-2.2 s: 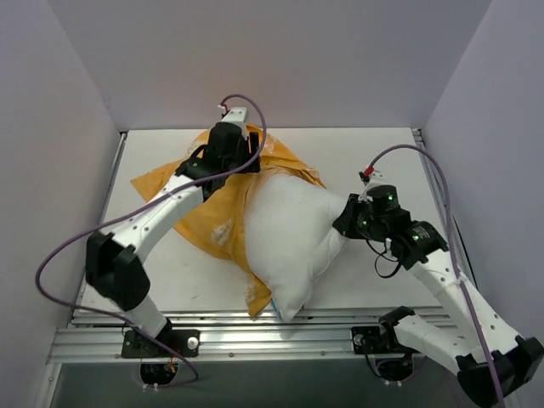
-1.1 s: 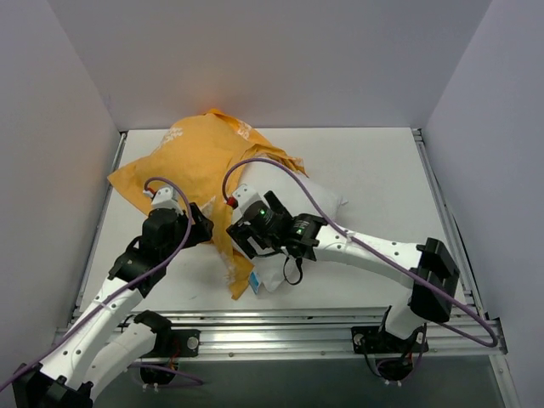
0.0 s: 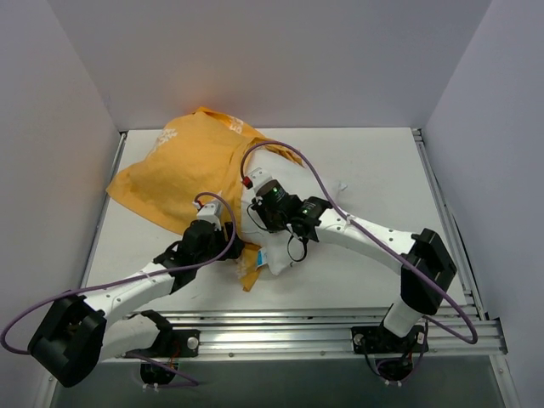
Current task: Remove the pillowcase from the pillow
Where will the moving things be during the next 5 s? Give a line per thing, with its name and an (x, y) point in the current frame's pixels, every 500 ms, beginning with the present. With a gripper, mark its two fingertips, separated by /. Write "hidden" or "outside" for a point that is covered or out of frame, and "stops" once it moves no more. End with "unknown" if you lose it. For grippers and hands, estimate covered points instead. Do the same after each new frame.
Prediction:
white pillow: (241, 184) (254, 195) (278, 215) (289, 235) (284, 245) (284, 245) (284, 245) (273, 244) (278, 241) (296, 242) (301, 248)
orange pillowcase: (198, 173) (211, 175) (235, 180) (250, 180) (247, 177) (243, 178) (239, 177) (224, 175) (221, 184) (222, 192) (218, 197)
robot's left gripper: (225, 244)/(244, 244) (232, 234)/(232, 234) (216, 206)/(216, 206) (198, 216)/(210, 210) (216, 174)/(245, 178) (288, 178)/(305, 199) (292, 186)/(292, 186) (275, 174)/(275, 174) (249, 161)/(249, 161) (221, 149)/(221, 149) (223, 157)/(224, 157)
robot's right gripper: (266, 219)/(266, 219) (265, 214)/(265, 214) (317, 199)/(318, 199) (290, 262)/(293, 260) (279, 228)/(303, 213) (336, 204)/(365, 207) (310, 207)/(333, 207) (274, 219)/(295, 214) (274, 212)/(274, 212) (304, 212)/(304, 212) (316, 207)/(316, 207)

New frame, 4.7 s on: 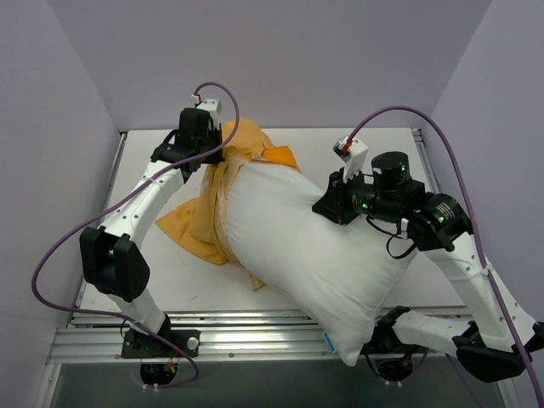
white pillow: (303, 244) (299, 251) (298, 249) (297, 247) (297, 247) (299, 244) (309, 255) (290, 254) (285, 251) (295, 252) (308, 249)
orange pillowcase: (221, 192) (216, 201) (216, 203) (217, 204) (217, 204) (217, 201) (229, 209) (223, 202) (219, 195) (229, 194) (236, 193)
robot's left gripper: (219, 152)/(219, 152) (217, 158)/(225, 158) (191, 180)/(217, 177) (194, 229)/(217, 224) (199, 231)/(221, 227) (218, 234)/(240, 231) (213, 221)/(214, 221) (190, 206)/(191, 205) (203, 205)/(204, 205) (223, 212)/(224, 212) (223, 214)/(224, 214)
robot's right gripper: (313, 207)/(313, 207) (316, 224)/(316, 224) (302, 203)/(328, 199) (256, 232)/(283, 211) (263, 232)/(264, 231) (263, 227)/(263, 227) (280, 226)/(280, 226) (325, 215)/(325, 215) (291, 235)/(310, 220) (237, 273)/(258, 243) (257, 266)/(272, 246)

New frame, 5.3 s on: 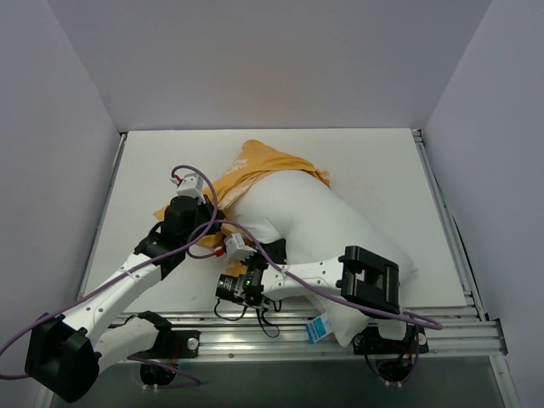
white pillow: (316, 245) (313, 228) (310, 213) (305, 217) (298, 222) (298, 225) (301, 239) (294, 244) (289, 248) (285, 249) (291, 244)
orange pillowcase: (238, 193) (237, 204) (234, 213) (226, 207) (217, 181) (215, 182) (212, 175) (222, 168) (222, 177) (222, 184) (216, 190)
robot's left gripper: (222, 214)/(223, 214) (212, 194)/(214, 193) (198, 191)/(213, 186) (196, 209)/(218, 207) (209, 216)/(229, 212) (227, 205)/(227, 205) (189, 181)/(190, 180) (204, 164)/(216, 161) (195, 181)/(223, 186) (209, 158)/(228, 164) (199, 153)/(200, 153)
robot's right gripper: (282, 239)/(282, 239) (293, 212)/(293, 212) (306, 207)/(306, 207) (295, 197)/(295, 197) (287, 196)/(287, 196) (286, 199)/(286, 199) (297, 208)/(297, 208) (294, 220)/(294, 220) (278, 215)/(278, 215) (273, 219)/(273, 219) (276, 221)/(276, 221)

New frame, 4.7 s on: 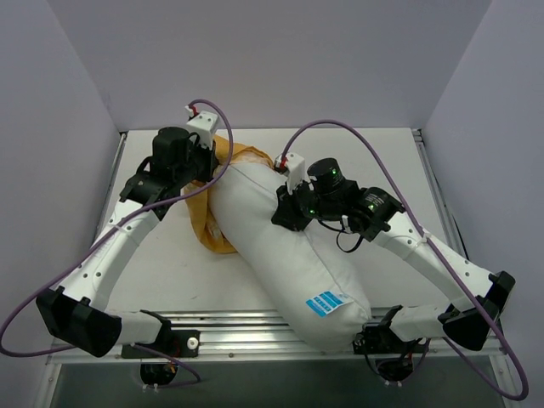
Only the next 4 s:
white pillow: (284, 249) (297, 240) (309, 230) (344, 195) (345, 203) (343, 216) (335, 214) stops
orange pillowcase: (219, 187) (213, 193) (207, 199) (212, 185) (207, 202) (202, 222) stops
robot's left gripper: (216, 161)/(217, 161) (170, 142)/(171, 142) (160, 155)/(161, 155) (155, 136)/(155, 136) (167, 179)/(170, 178) (182, 239)/(199, 231) (154, 211)/(183, 203) (76, 205)/(118, 194) (50, 234)/(94, 217)
robot's right gripper: (272, 220)/(272, 220) (296, 230)/(296, 230) (313, 209)/(313, 209) (345, 151)/(345, 151) (352, 148)/(352, 148) (296, 192)/(304, 190) (304, 158)/(336, 154) (425, 158)/(468, 171) (459, 186)/(502, 203)

